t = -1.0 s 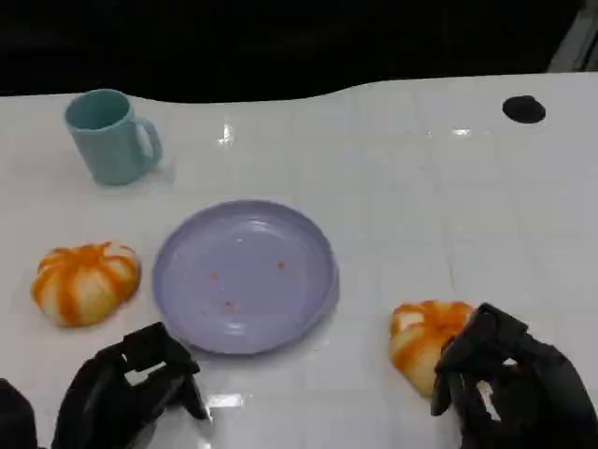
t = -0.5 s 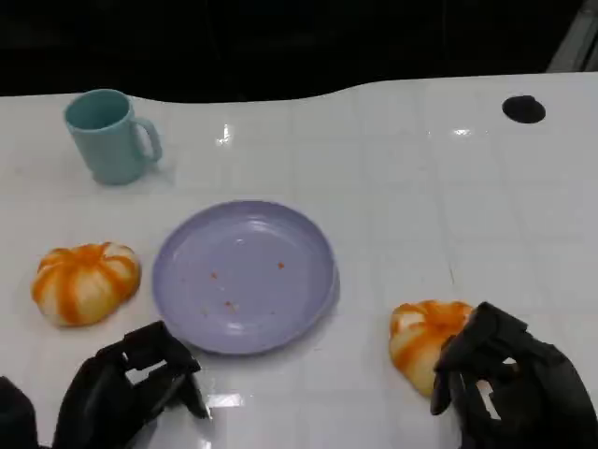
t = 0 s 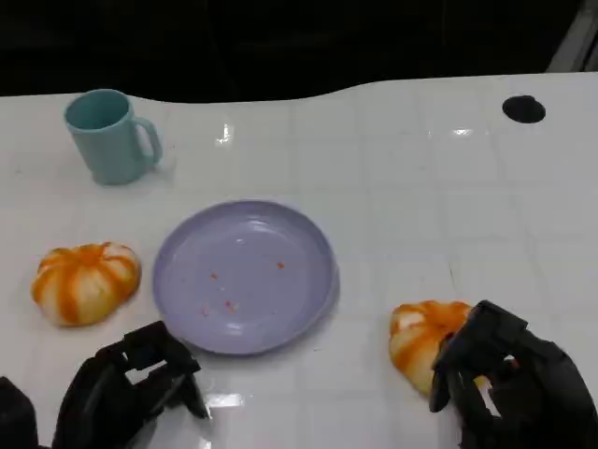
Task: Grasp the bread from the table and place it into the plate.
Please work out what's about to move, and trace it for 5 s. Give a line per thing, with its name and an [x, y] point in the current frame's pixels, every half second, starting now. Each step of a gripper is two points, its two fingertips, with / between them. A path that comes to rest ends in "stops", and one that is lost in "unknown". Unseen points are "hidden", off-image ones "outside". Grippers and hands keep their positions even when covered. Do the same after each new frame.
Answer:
orange striped bread bun: [444, 349] [444, 349] [444, 349] [444, 349] [444, 349] [444, 349] [444, 349] [431, 338] [423, 328] [415, 310] [382, 285]
left gripper: [193, 367]/[205, 417] [193, 366]/[205, 416] [195, 365]/[206, 414] [197, 364]/[207, 412] [198, 363]/[210, 412] [200, 365]/[211, 415] [201, 368]/[211, 415] [203, 375]/[211, 419] stops
right gripper: [447, 351]/[435, 410] [428, 395]/[400, 338] [443, 408]/[397, 311] [449, 410]/[393, 293] [448, 398]/[391, 293] [463, 402]/[406, 304] [468, 405]/[413, 315] [449, 389]/[398, 302] [435, 360]/[401, 306] [424, 345]/[395, 290] [394, 325]/[366, 267]

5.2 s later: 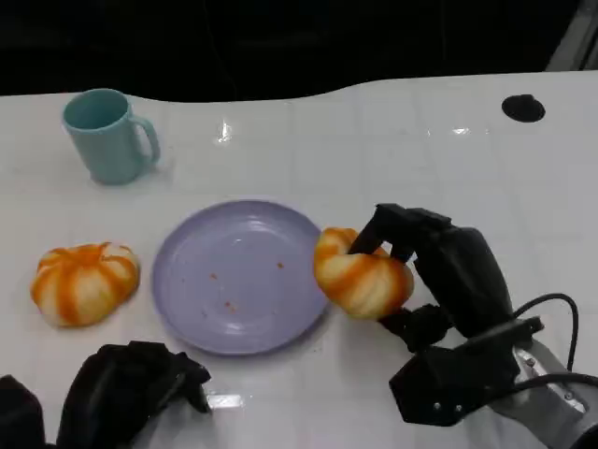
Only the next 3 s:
orange striped bread bun: [363, 273] [315, 252] [278, 252] [258, 268] [250, 294] [247, 305] [247, 305]
left gripper: [202, 374]/[207, 412] [204, 376]/[210, 414] [208, 376]/[215, 414] [211, 378]/[218, 415] [214, 381]/[221, 419] stops
right gripper: [376, 315]/[349, 255] [326, 291]/[301, 230] [294, 295]/[265, 220] [289, 297]/[260, 212] [301, 298]/[275, 206] [345, 305]/[322, 257] [410, 317]/[390, 347]

